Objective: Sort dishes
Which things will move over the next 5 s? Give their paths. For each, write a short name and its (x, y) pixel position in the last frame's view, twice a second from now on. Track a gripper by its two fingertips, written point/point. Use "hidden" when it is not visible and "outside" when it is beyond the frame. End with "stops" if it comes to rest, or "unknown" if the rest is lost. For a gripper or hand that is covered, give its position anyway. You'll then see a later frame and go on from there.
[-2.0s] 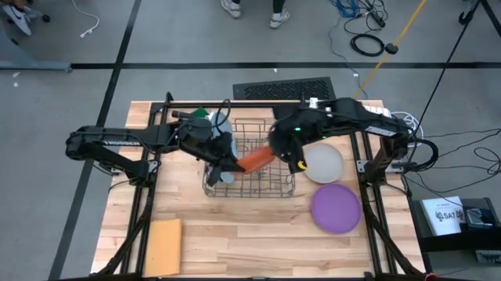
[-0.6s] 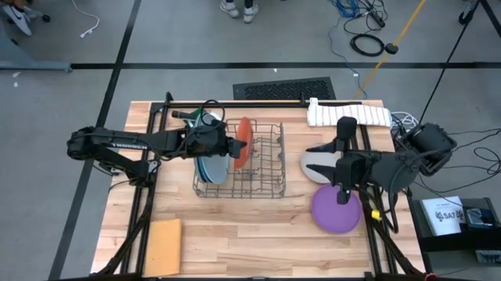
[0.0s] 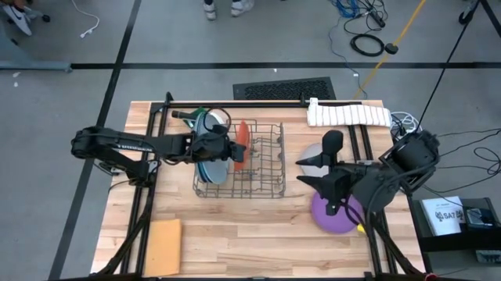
orange plate: (242, 146) (247, 149) (250, 151) (250, 153) stops
wire dish rack: (240, 158) (246, 160) stops
robot's left gripper: (245, 147)/(246, 147) (254, 150)/(254, 150) (254, 152)/(254, 152) (251, 152)/(252, 152) (251, 153)/(256, 154) (252, 149)/(256, 150) (244, 137)/(247, 139) (217, 128)/(217, 134) (211, 148)/(210, 157) (202, 161)/(198, 170) (197, 161)/(193, 170)
robot's right gripper: (297, 176)/(296, 163) (295, 179)/(294, 167) (295, 180)/(295, 167) (295, 180)/(295, 167) (295, 180)/(295, 167) (295, 180)/(295, 168) (302, 186)/(301, 173) (309, 209)/(310, 198) (313, 236)/(316, 227) (323, 232)/(328, 224) (321, 233)/(323, 228)

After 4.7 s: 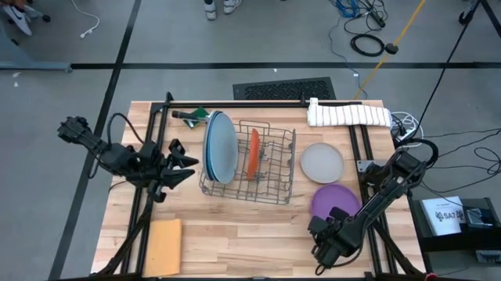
purple plate: (336, 208) (335, 208) (326, 217) (312, 228) (288, 237) (262, 229) (250, 221) (243, 219) (241, 217) (238, 217) (235, 218)
robot's left gripper: (198, 161)/(194, 170) (198, 161)/(194, 170) (198, 162)/(195, 171) (199, 162)/(195, 172) (199, 164)/(196, 174) (195, 182)/(188, 193) (205, 193)/(200, 204) (212, 208)/(206, 218) (218, 212)/(213, 223) (219, 214)/(213, 224) (214, 224)/(213, 225)
robot's right gripper: (320, 236)/(324, 228) (322, 230)/(322, 229) (320, 237)/(320, 237) (310, 253)/(310, 253) (295, 266)/(295, 266) (277, 257)/(277, 257) (269, 247)/(269, 247) (263, 241)/(263, 241) (262, 238)/(262, 238) stops

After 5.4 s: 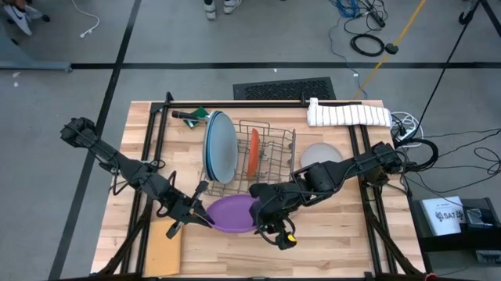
purple plate: (235, 214) (238, 203) (238, 185) (232, 153) (237, 148) (237, 147) (236, 147) (238, 149) (239, 149) (239, 150) (237, 155)
light blue plate: (224, 148) (224, 148) (224, 148) (224, 148) (224, 148) (221, 141) (220, 137) stops
teal plate: (219, 146) (219, 146) (219, 146) (219, 146) (219, 146) (217, 139) (216, 135) stops
black-handled utensil: (191, 117) (191, 117) (191, 117) (191, 117) (191, 117) (190, 118) (190, 120) (191, 130) stops
robot's left gripper: (215, 222)/(215, 223) (218, 216)/(218, 217) (221, 208)/(221, 208) (223, 166)/(223, 167) (237, 156)/(237, 156) (238, 152)/(238, 152) (239, 155)/(239, 155) (242, 158)/(242, 159) (244, 155)/(244, 155) (243, 154)/(245, 155) (240, 150)/(243, 152)
robot's right gripper: (256, 239)/(254, 234) (265, 229)/(261, 216) (284, 193)/(284, 180) (285, 200)/(284, 187) (282, 211)/(281, 197) (287, 226)/(285, 212) (281, 239)/(279, 225) (276, 244)/(273, 230) stops

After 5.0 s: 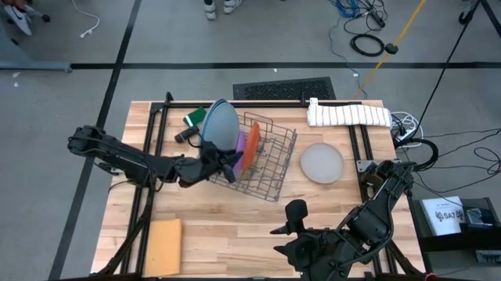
robot's left gripper: (240, 150)/(243, 152) (239, 149)/(242, 152) (239, 151)/(243, 155) (237, 149)/(244, 156) (238, 148)/(244, 155) (237, 147)/(244, 155) (238, 147)/(244, 154) (234, 141)/(241, 148) (238, 140)/(244, 148) stops
robot's right gripper: (274, 246)/(271, 232) (273, 247)/(270, 233) (273, 247)/(270, 234) (273, 248)/(270, 234) (254, 230)/(253, 218) (235, 205)/(235, 198) (233, 190)/(233, 190) (235, 193)/(235, 193) (237, 195)/(237, 195) stops

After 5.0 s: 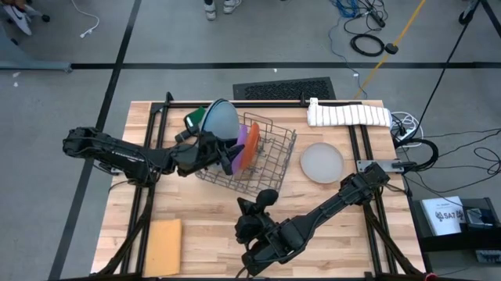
purple plate: (238, 149) (238, 149) (237, 150) (237, 154) (236, 155) (236, 152) (236, 148) (233, 150) (227, 151) (225, 147) (224, 143)
robot's left gripper: (240, 139)/(244, 145) (241, 144)/(246, 150) (240, 141)/(246, 151) (241, 147)/(246, 158) (239, 146)/(245, 156) (237, 145)/(242, 156) (236, 145)/(242, 155) (232, 142)/(237, 151) (227, 141)/(233, 147) (227, 138)/(233, 143) (227, 150)/(230, 162)
robot's right gripper: (239, 197)/(239, 197) (239, 198)/(239, 198) (239, 198)/(239, 198) (238, 199)/(238, 199) (234, 187)/(234, 187) (231, 169)/(231, 169) (232, 163)/(232, 163) (234, 161)/(234, 161) (228, 170)/(228, 170) (220, 170)/(220, 170) (229, 175)/(229, 175)

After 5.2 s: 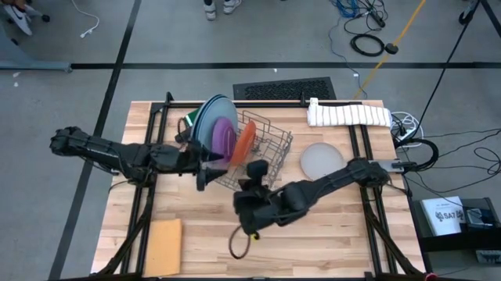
orange plate: (243, 144) (243, 144) (243, 144) (244, 143) (244, 143) (244, 144) (244, 146) (247, 149) (250, 152) (250, 150) (250, 148)
robot's left gripper: (224, 157)/(228, 171) (219, 186)/(216, 203) (221, 188)/(220, 189) (214, 179)/(213, 187) (214, 175)/(214, 187) (214, 171)/(216, 183) (216, 174)/(217, 185) (228, 183)/(229, 190) (225, 183)/(225, 190) (227, 184)/(227, 186) (237, 187)/(238, 188)
robot's right gripper: (239, 179)/(239, 179) (259, 190)/(259, 190) (262, 198)/(262, 198) (263, 201)/(263, 201) (263, 203)/(263, 203) (271, 209)/(271, 209) stops

